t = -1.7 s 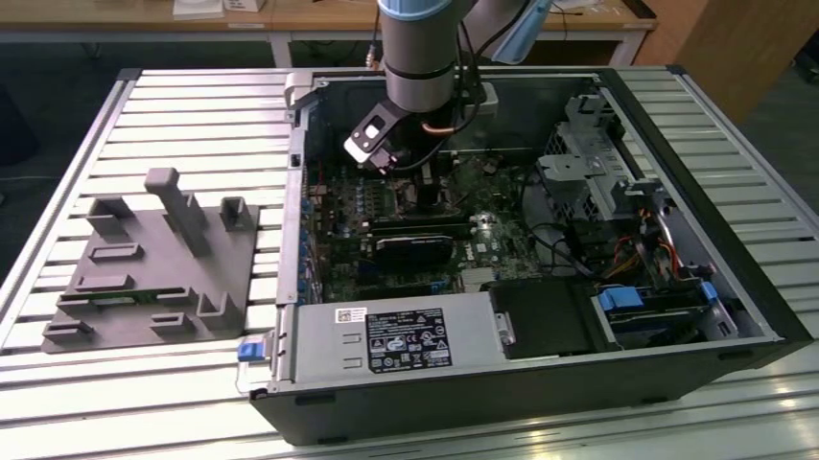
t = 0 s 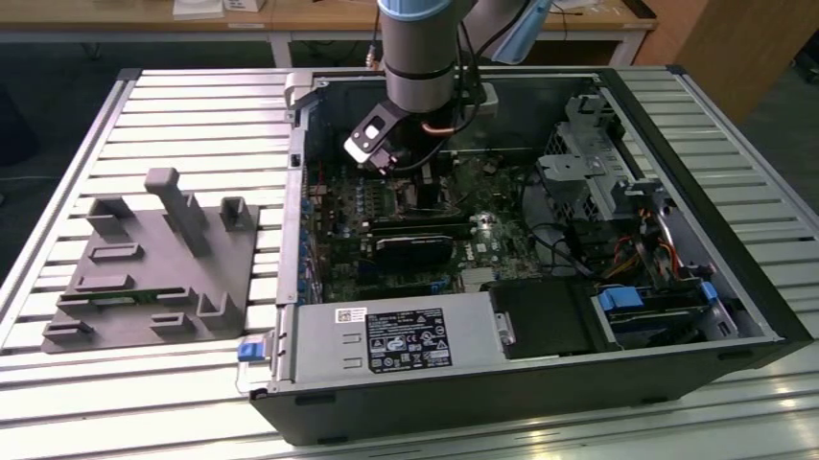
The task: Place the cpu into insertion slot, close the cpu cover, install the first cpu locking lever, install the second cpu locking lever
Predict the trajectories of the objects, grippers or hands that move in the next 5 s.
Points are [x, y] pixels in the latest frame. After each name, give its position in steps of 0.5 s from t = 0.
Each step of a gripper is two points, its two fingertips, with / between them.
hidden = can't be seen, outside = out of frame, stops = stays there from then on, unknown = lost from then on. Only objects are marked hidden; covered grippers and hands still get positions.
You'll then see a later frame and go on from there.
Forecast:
gripper: [426, 216]/[422, 190] [427, 213]/[422, 186] [427, 210]/[422, 184] [427, 209]/[422, 185] [426, 206]/[423, 191] [425, 200]/[424, 196] [425, 198]/[424, 198] [425, 197]/[425, 197] [425, 194]/[425, 194] [426, 189]/[426, 189] [426, 183]/[426, 183]

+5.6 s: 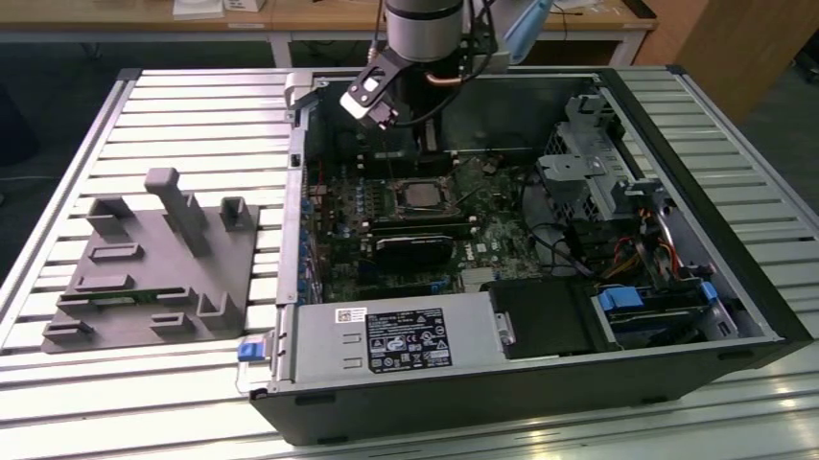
gripper: [427, 176]/[427, 176] [428, 173]/[428, 173] [428, 173]/[428, 173] [428, 172]/[428, 172] [428, 171]/[428, 170] [428, 170]/[428, 170] [431, 170]/[431, 170] [435, 170]/[434, 170] [437, 170]/[437, 170] stops

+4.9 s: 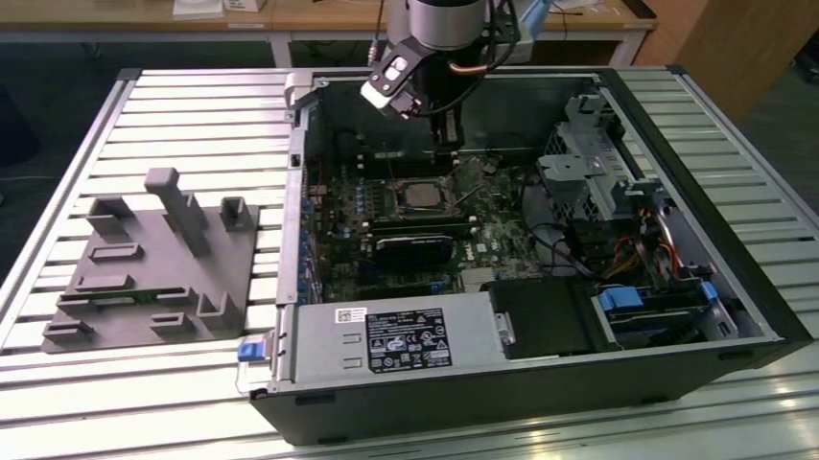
gripper: [443, 170]/[443, 169] [444, 169]/[444, 168] [444, 165]/[444, 165] [445, 161]/[445, 161] [445, 160]/[445, 160] [449, 160]/[449, 160] [456, 159]/[456, 159] [464, 159]/[464, 158] [472, 158]/[472, 158] [480, 157]/[480, 157] [489, 157]/[489, 157]

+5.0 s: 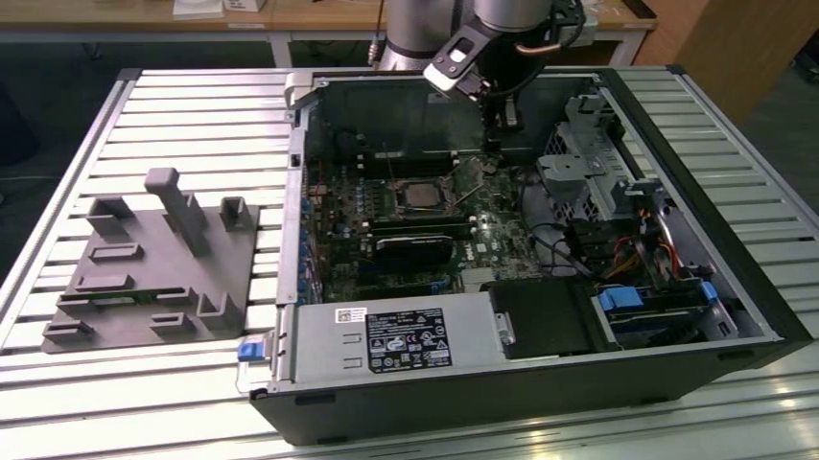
gripper: [489, 157]/[489, 157] [496, 159]/[496, 159] [499, 162]/[498, 162] [499, 166]/[499, 166] [498, 169]/[498, 169] [498, 172]/[498, 172] [498, 174]/[498, 174] [498, 174]/[497, 174] [493, 175]/[493, 175] stops

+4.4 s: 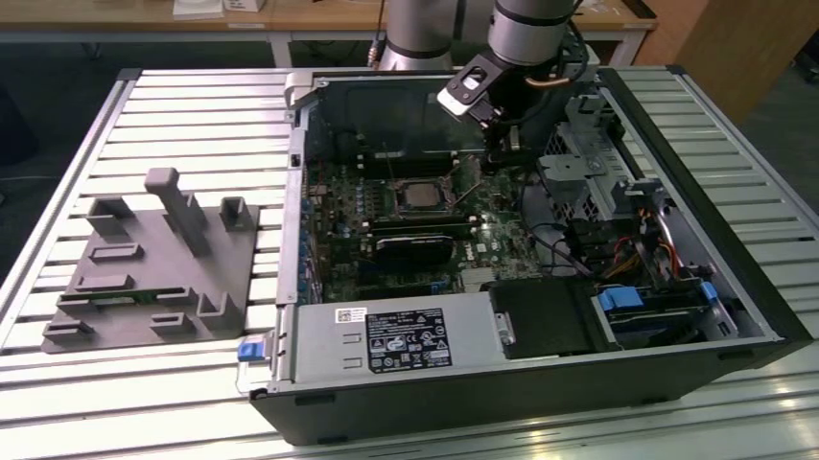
metal CPU socket cover: [466, 174] [465, 174] [463, 173] [460, 172] [454, 171] [446, 172] [435, 181] [422, 194] stops
gripper: [488, 175]/[488, 175] [488, 175]/[488, 175] [485, 176]/[485, 175] [479, 176]/[479, 176] [472, 176]/[472, 176] [463, 177]/[463, 177] [457, 177]/[457, 177] [455, 177]/[455, 177] [450, 178]/[450, 178] [445, 179]/[445, 179] [442, 180]/[442, 180]

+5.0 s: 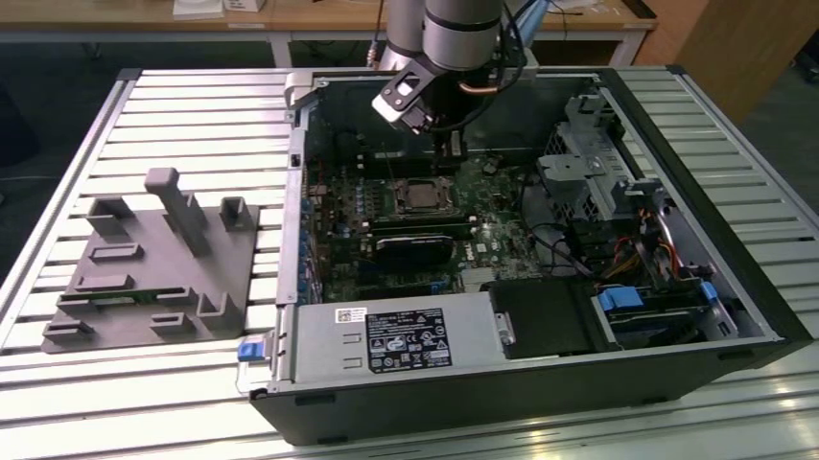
gripper: [442, 180]/[442, 180] [440, 183]/[440, 183] [438, 185]/[438, 185] [435, 187]/[435, 187] [432, 189]/[431, 189] [429, 192]/[429, 191] stops

